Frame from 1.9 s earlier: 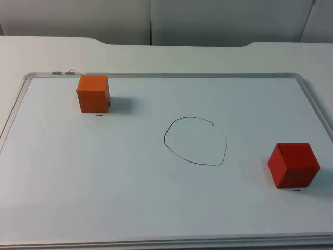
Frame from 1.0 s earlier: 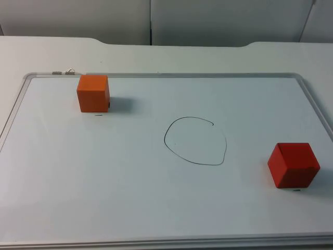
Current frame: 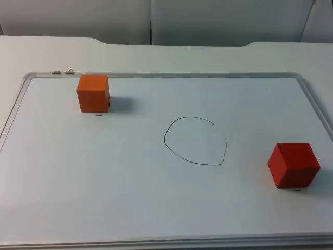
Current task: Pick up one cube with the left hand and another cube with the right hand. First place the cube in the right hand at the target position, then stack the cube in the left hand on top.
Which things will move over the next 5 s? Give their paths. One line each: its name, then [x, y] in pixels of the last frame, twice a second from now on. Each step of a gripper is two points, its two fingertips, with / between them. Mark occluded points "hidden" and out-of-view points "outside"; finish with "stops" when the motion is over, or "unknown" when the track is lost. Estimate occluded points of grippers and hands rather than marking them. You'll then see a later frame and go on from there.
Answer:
robot's left gripper: outside outside outside outside outside outside outside outside outside outside [39, 9]/[91, 5]
robot's right gripper: outside [295, 114]/outside [277, 134]/[329, 134] [267, 158]/[317, 158] [280, 165]/[309, 164] outside outside outside outside outside outside

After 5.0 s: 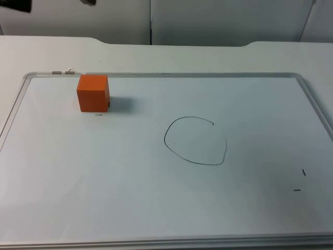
orange cube: [93, 94] [93, 94] [93, 94] [93, 94] [93, 94] [94, 95] [75, 2] hidden hidden hidden hidden
robot's left gripper: [39, 9]/[91, 5] [64, 59]/[109, 57] [77, 83]/[119, 84] [80, 90]/[120, 92] [80, 87]/[120, 90] [88, 87]/[110, 89] outside outside outside outside outside

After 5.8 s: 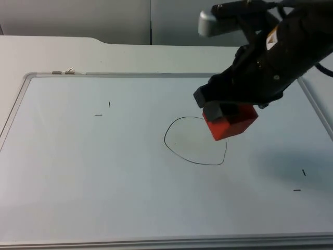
red cube: [229, 117] [220, 123] [210, 129] [206, 131] [203, 130] stops
orange cube: hidden hidden hidden hidden hidden hidden hidden hidden hidden [99, 47] [176, 76]
robot's left gripper: outside outside outside outside outside outside outside outside outside [111, 17]/[139, 28] [179, 72]/[201, 86]
robot's right gripper: [210, 114]/[234, 106] [189, 126]/[211, 118] [191, 137]/[212, 128] [186, 132]/[207, 124] [185, 130]/[206, 122] [180, 132]/[214, 118] outside outside outside outside outside

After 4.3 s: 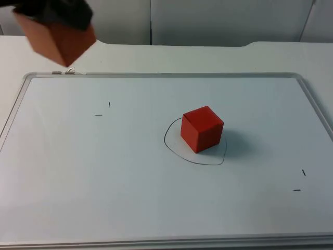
orange cube: [55, 32] [166, 68] [190, 88] [199, 101] [201, 104] stops
robot's left gripper: [50, 10]/[81, 21] [170, 60]/[193, 74] [192, 78]/[212, 91] [199, 97]/[219, 109] [201, 96]/[220, 109] [195, 90]/[229, 113] outside outside outside outside outside

